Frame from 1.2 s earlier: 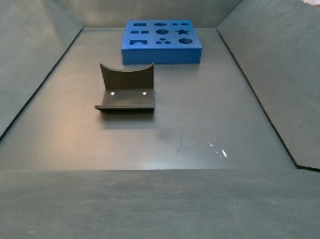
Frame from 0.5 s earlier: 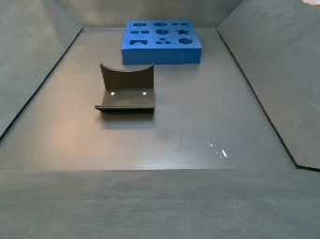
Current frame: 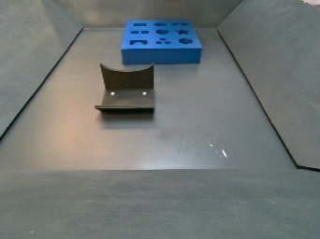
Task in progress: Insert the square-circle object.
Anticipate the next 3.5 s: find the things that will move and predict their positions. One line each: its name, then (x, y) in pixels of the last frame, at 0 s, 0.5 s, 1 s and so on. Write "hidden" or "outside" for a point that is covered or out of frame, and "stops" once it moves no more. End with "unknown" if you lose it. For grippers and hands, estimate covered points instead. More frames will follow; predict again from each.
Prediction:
red square-circle peg: hidden hidden (178, 3) (180, 6) (182, 9) (181, 11) stops

